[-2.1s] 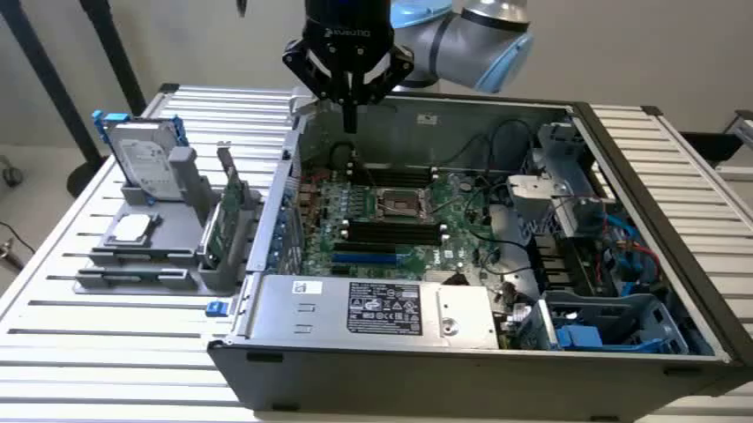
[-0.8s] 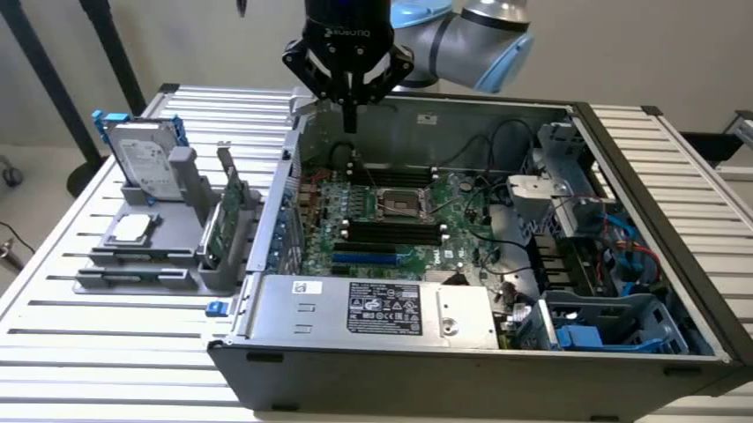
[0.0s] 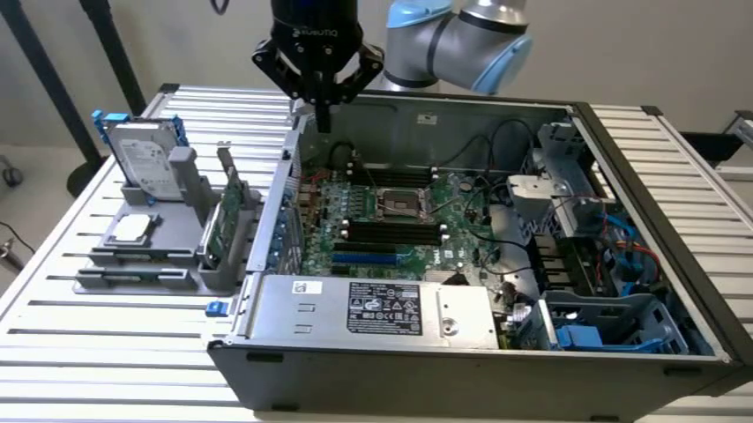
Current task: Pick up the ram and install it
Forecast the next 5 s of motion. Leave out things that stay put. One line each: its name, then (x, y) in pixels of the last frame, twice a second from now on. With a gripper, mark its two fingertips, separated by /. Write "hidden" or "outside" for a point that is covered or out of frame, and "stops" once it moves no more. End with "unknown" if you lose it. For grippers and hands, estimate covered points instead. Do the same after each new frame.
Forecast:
gripper: (326, 127)/(326, 127) (307, 127)/(306, 127) (287, 127)/(286, 127) (267, 127)/(266, 127) (247, 127)/(246, 127) (227, 128)/(226, 128) (207, 130)/(207, 130) (188, 133)/(188, 133) (176, 142)/(175, 142) (165, 152)/(164, 152) (153, 162)/(152, 162)

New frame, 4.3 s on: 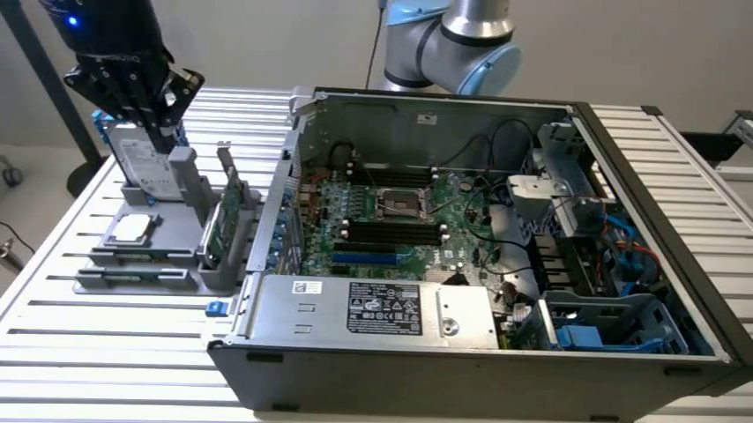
gripper: (169, 148)/(169, 148) (158, 158)/(157, 158) (145, 167)/(144, 167) (130, 174)/(129, 174) (110, 179)/(110, 179) (93, 182)/(93, 182) (89, 184)/(89, 184) stops

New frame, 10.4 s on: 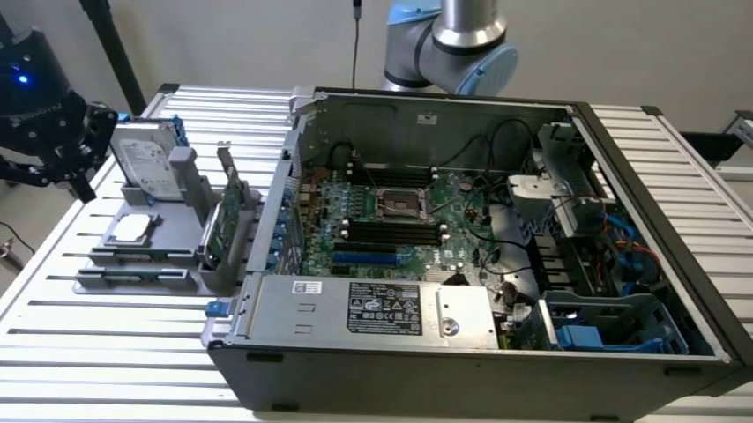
gripper: (87, 197)/(86, 197) (87, 197)/(86, 197) (87, 196)/(86, 197) (86, 197)/(86, 197) (87, 197)/(86, 197) (87, 200)/(86, 200) (89, 206)/(88, 207) (93, 212)/(92, 212) (96, 216)/(95, 216) (106, 216)/(95, 228) (113, 215)/(93, 239)

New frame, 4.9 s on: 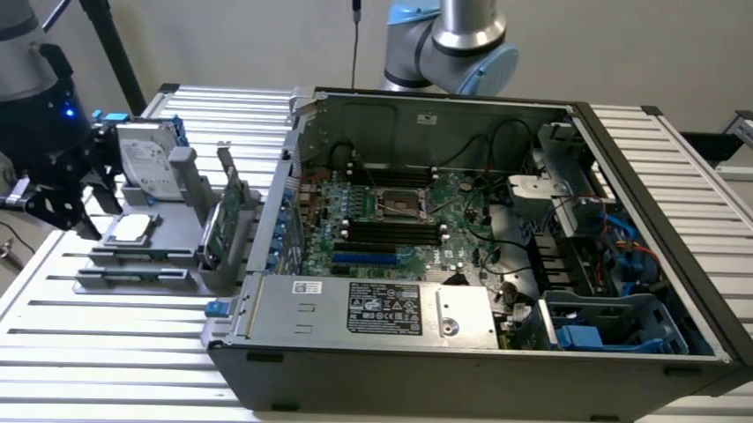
gripper: (111, 216)/(94, 236) (115, 220)/(95, 243) (118, 225)/(99, 248) (121, 230)/(102, 253) (123, 235)/(105, 258) (123, 235)/(105, 258) (123, 235)/(105, 258) (123, 235)/(105, 258) (123, 235)/(105, 259) (122, 237)/(106, 260) (124, 241)/(108, 265)

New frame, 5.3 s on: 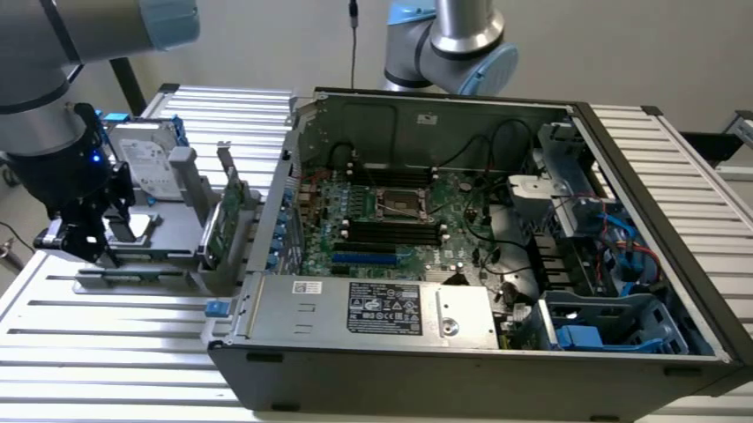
gripper: (125, 244)/(110, 268) (127, 248)/(112, 272) (128, 253)/(113, 277) (128, 256)/(113, 281) (129, 259)/(114, 283) (130, 262)/(116, 286) (131, 263)/(118, 288) (133, 264)/(120, 288) stops

